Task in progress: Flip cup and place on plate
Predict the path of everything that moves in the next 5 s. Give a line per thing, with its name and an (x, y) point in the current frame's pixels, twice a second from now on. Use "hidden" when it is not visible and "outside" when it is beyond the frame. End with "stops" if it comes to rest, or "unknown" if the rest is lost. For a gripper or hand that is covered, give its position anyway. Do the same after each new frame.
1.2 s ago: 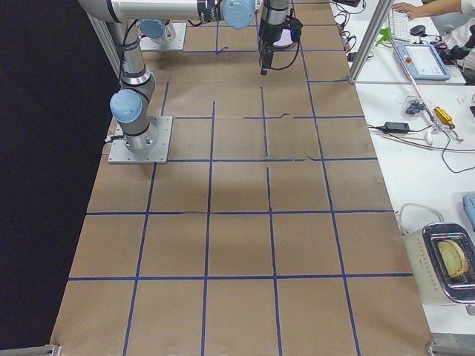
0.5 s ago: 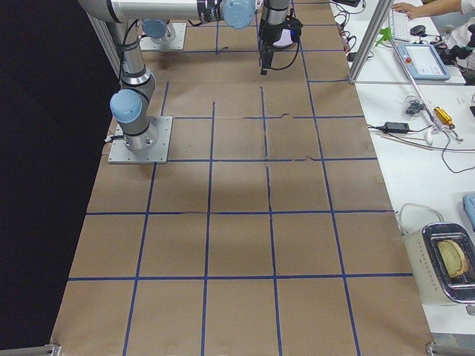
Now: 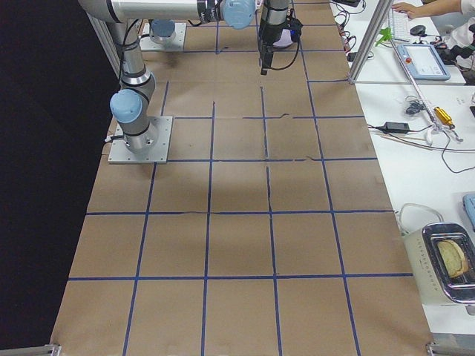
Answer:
pale cup: (258, 4) (258, 4) (258, 4) (258, 4) (258, 4) (258, 4) (258, 4) hidden hidden (282, 33) (282, 34)

